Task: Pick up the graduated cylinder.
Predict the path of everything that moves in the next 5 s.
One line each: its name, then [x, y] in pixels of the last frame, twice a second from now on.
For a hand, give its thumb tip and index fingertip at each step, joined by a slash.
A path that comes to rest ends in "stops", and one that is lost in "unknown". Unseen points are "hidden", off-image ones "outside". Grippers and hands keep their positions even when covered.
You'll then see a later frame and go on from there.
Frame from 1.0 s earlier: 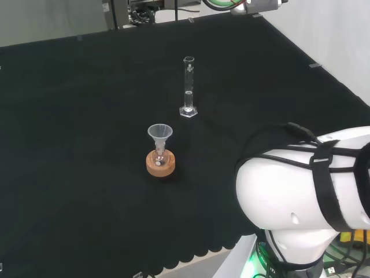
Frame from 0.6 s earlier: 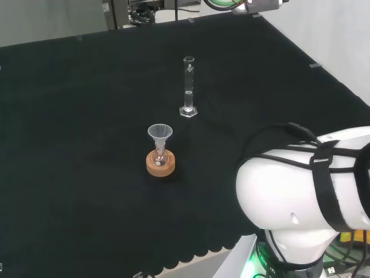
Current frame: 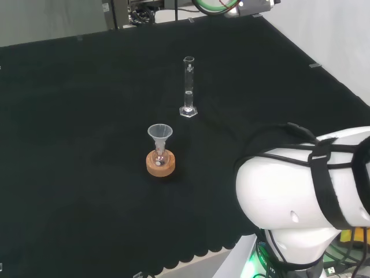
white and black robot hand: outside outside outside [200, 12]/[210, 0] [203, 32]/[211, 13] [205, 35]/[212, 15] [202, 53]/[207, 30] [198, 71]/[202, 45] [196, 83]/[199, 56] [195, 87]/[197, 59] [191, 88]/[193, 60]

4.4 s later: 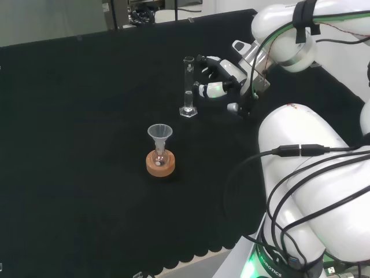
white and black robot hand: [195, 87]/[198, 58] [192, 88]/[194, 60] [188, 88]/[190, 61] [185, 89]/[187, 63] [183, 90]/[185, 65] [183, 90]/[184, 67] [184, 88]/[183, 69] [184, 87]/[183, 69] [185, 86]/[183, 69] [186, 85]/[183, 72] [186, 82]/[185, 73]

